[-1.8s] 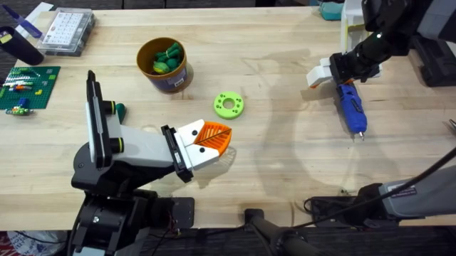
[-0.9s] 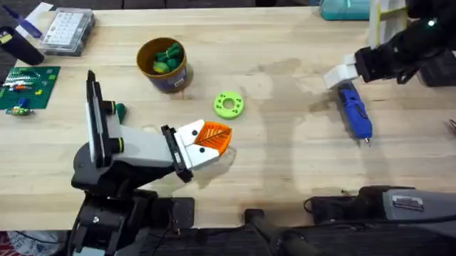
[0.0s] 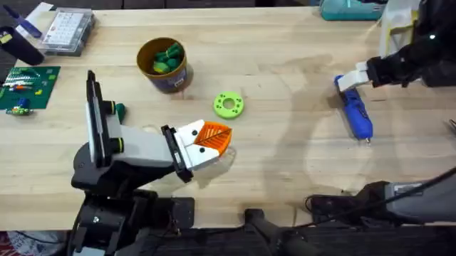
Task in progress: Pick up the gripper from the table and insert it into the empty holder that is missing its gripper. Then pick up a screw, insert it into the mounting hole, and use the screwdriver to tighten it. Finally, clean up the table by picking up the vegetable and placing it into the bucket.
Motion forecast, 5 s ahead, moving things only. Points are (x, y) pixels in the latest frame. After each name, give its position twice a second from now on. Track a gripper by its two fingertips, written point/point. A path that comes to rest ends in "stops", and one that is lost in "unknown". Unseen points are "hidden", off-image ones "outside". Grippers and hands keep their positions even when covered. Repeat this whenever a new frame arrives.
blue electric screwdriver: (354, 107) (354, 107) (354, 107) (355, 107) (364, 97) (396, 55) (400, 20) (412, 6) (382, 3) (296, 4) (242, 11)
robot's right gripper: (342, 90)/(371, 85) (331, 97)/(358, 92) (332, 97)/(353, 92) (342, 94)/(342, 94) (354, 79)/(356, 79) (388, 24)/(390, 24) outside outside outside outside outside

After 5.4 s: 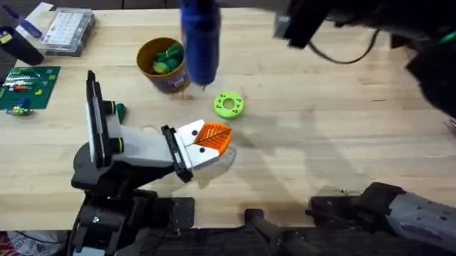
blue electric screwdriver: (199, 17) (172, 34) (170, 43) (167, 55) (165, 69) (165, 70) (164, 70) (164, 71) (161, 63) (151, 20) (220, 10)
robot's right gripper: outside outside (132, 4)/(133, 2) (132, 44)/(132, 43) (135, 50)/(135, 49) (135, 53)/(135, 52) (135, 54)/(135, 53) (135, 55)/(135, 54) (134, 54)/(134, 53) outside outside

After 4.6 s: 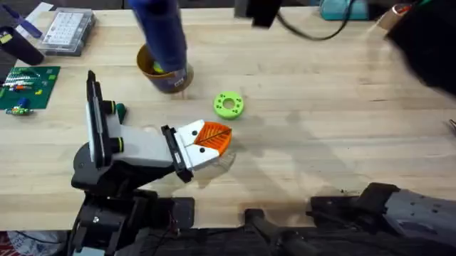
blue electric screwdriver: (156, 11) (237, 10) (273, 34) (277, 42) (279, 48) stops
robot's right gripper: outside outside (250, 34)/(250, 34) (262, 51)/(262, 51) (264, 60)/(262, 36) (263, 64)/(263, 34) (262, 34)/(286, 4) (288, 24)/(329, 10) (291, 24)/(334, 12) stops

